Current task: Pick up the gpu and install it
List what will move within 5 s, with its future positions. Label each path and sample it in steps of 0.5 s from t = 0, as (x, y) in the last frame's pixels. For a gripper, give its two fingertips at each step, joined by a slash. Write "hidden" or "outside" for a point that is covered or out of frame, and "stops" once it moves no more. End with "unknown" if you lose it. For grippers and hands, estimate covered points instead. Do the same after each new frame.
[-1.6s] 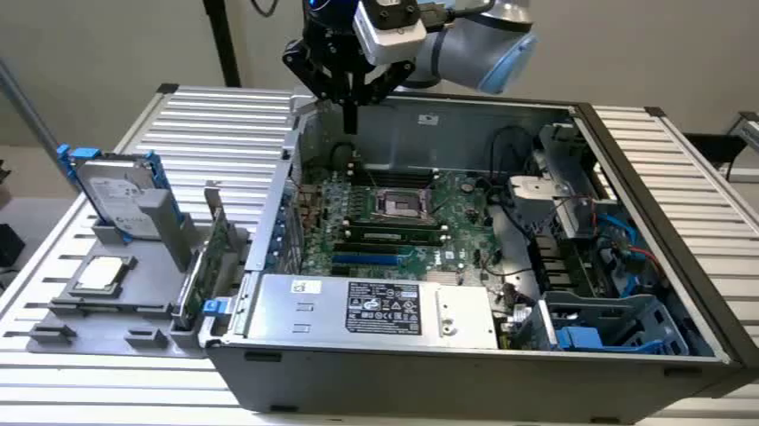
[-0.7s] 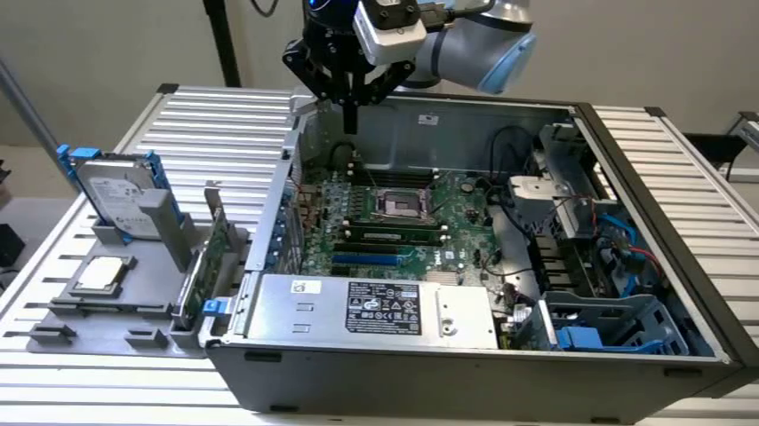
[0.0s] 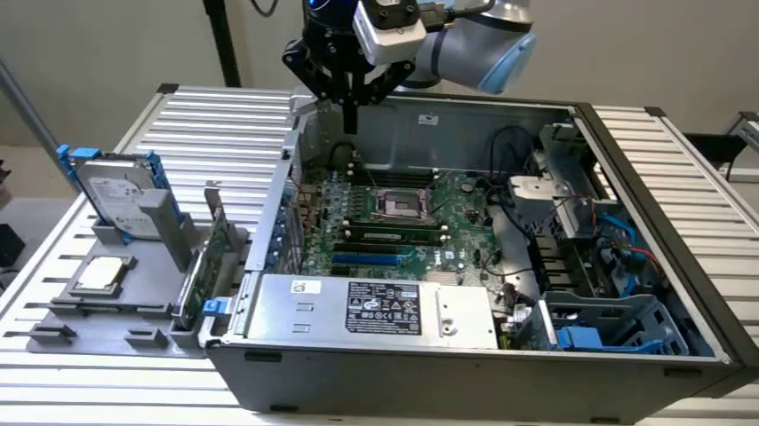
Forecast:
gripper: (351, 130)/(351, 130) (342, 134)/(342, 134) (325, 141)/(324, 141) (307, 148)/(306, 148) (289, 154)/(288, 154) (269, 159)/(268, 159) (248, 165)/(248, 165) (227, 170)/(226, 170) (205, 176)/(205, 176) (184, 182)/(183, 182) (168, 185)/(168, 185)

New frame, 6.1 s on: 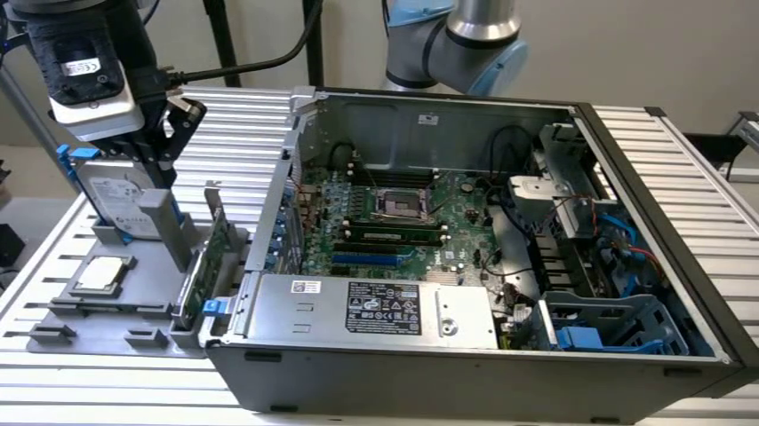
gripper: (168, 185)/(168, 185) (172, 185)/(165, 185) (183, 187)/(152, 185) (187, 192)/(150, 190) (190, 198)/(153, 196) (193, 204)/(156, 202) (195, 210)/(159, 208) (197, 216)/(162, 214) (200, 224)/(165, 222) (201, 234)/(167, 232) (204, 243)/(169, 241)

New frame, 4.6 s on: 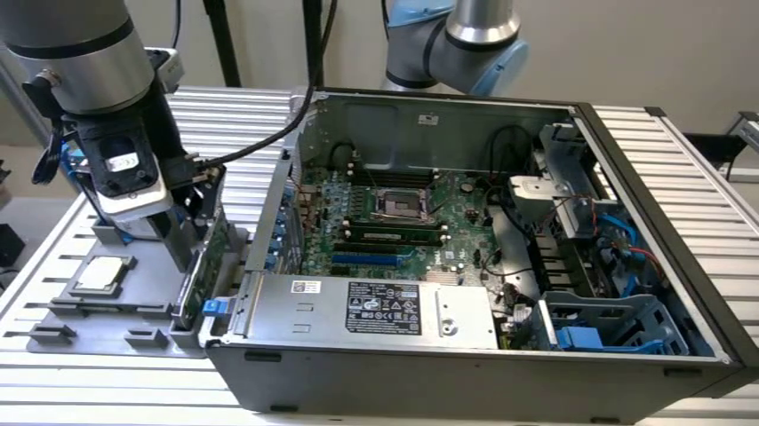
gripper: (202, 236)/(168, 234) (204, 244)/(170, 242) (207, 249)/(173, 247) (209, 254)/(176, 252) (211, 258)/(178, 257) (213, 263)/(180, 261) stops

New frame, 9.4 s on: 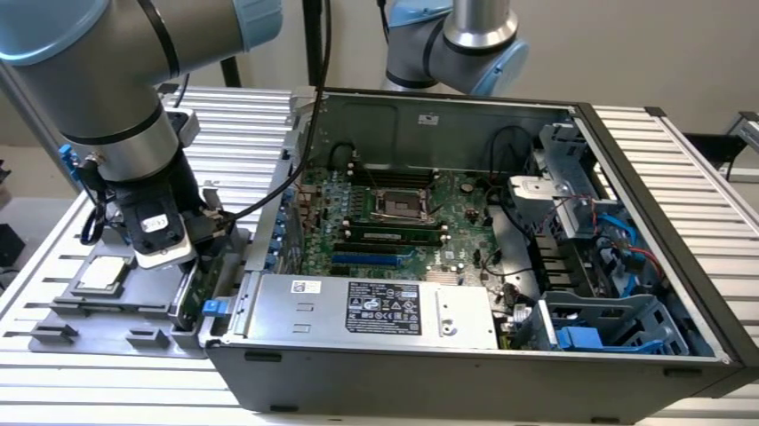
green graphics card: (203, 265) (203, 265) (203, 265) (201, 263) (197, 257) (191, 247) (187, 236) (187, 224) (191, 209) (201, 195) (215, 184)
gripper: (207, 270)/(193, 269) (207, 270)/(193, 269) (207, 270)/(193, 269) (206, 268)/(192, 267) (202, 257)/(188, 257) (197, 245)/(182, 244) (193, 232)/(177, 232) (193, 218)/(177, 217) (199, 202)/(182, 201) (208, 185)/(191, 184) (223, 167)/(205, 166)

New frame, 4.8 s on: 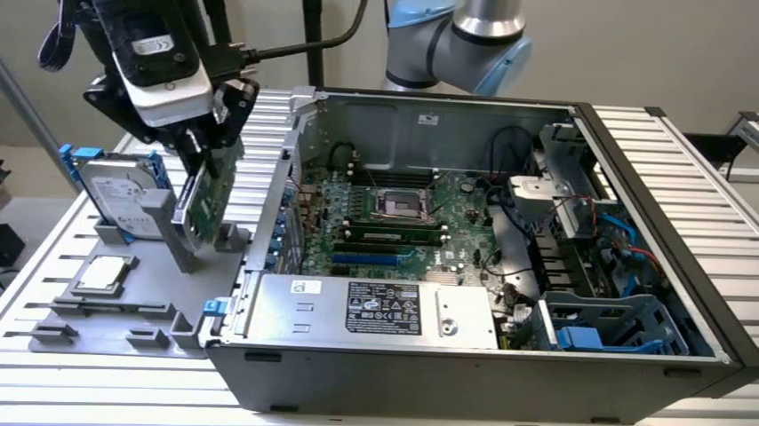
green graphics card: (208, 187) (227, 179) (246, 172) (266, 164) (290, 164) (314, 164) (338, 163) (357, 163) (375, 162) (392, 162) (410, 166)
gripper: (217, 174)/(199, 174) (234, 155)/(216, 155) (255, 140)/(236, 139) (278, 138)/(259, 138) (302, 139)/(284, 138) (327, 140)/(308, 139) (350, 142)/(332, 141) (368, 143)/(350, 142) (384, 143)/(367, 142) (399, 143)/(382, 142) (417, 148)/(400, 147)

